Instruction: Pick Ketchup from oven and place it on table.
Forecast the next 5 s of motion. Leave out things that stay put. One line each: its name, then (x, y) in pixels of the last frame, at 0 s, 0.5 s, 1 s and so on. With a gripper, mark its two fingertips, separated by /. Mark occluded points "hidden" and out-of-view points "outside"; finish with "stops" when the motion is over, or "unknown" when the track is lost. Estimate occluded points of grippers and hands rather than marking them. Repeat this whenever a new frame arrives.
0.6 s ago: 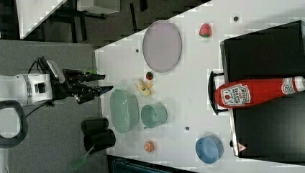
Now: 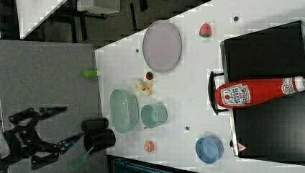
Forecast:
red plush ketchup bottle: (257, 92) (258, 93) (259, 93) (259, 93) (259, 92) (258, 91) (234, 88) (177, 81) (119, 75) (143, 79) (180, 85)
black two-finger gripper: (67, 108)/(84, 134) (123, 101)/(135, 128) (178, 93)/(186, 123) (234, 85)/(238, 117) (235, 85)/(239, 116) (233, 86)/(238, 114) (212, 85)/(218, 111) (161, 84)/(170, 104) (111, 82)/(121, 98) (136, 86)/(145, 100) (172, 90)/(181, 103)

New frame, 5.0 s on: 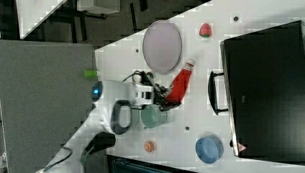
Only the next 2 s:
red plush ketchup bottle: (180, 85) (184, 90) (188, 95) stops
black two-finger gripper: (173, 90)/(181, 103) (170, 92)/(179, 106) (165, 92)/(174, 108) (120, 80)/(132, 98) (88, 79)/(103, 97)

